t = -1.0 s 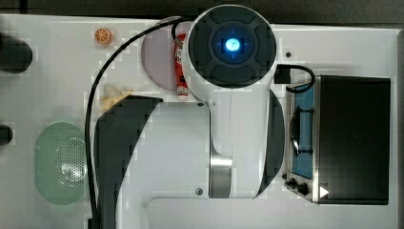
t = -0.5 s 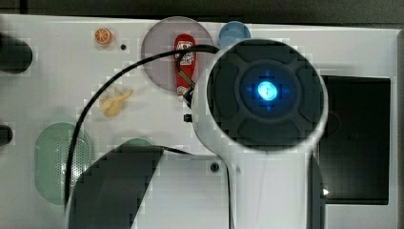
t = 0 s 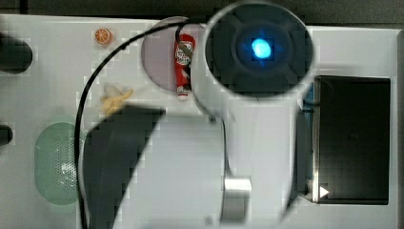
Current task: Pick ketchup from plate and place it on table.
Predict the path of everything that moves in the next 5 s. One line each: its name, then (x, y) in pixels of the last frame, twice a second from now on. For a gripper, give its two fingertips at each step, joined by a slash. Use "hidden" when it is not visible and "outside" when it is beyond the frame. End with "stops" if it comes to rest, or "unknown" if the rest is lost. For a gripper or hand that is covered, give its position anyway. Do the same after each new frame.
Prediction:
red ketchup bottle: (185, 65) (185, 65) (185, 65) (185, 65) (181, 64) (179, 62) (182, 61) (189, 57) (203, 70) (222, 105) (211, 134)
gripper: (234, 117)/(200, 84) (213, 97)/(187, 75) (210, 84)/(184, 72) (206, 72)/(180, 68) (198, 70)/(173, 69) (192, 67)/(174, 67) (195, 67)/(177, 65) (197, 61)/(175, 57) (222, 72)/(194, 66) (235, 120)/(213, 113) (222, 142)/(203, 137)

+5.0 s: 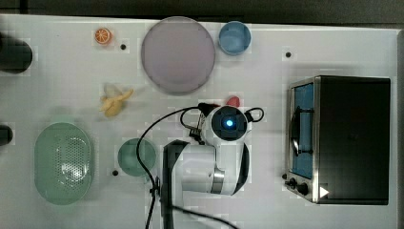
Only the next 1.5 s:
red ketchup bottle: (210, 137) (202, 143) stops
gripper: (221, 143)/(203, 138) (223, 148)/(199, 141) (227, 135)/(198, 122) (236, 129)/(199, 99)

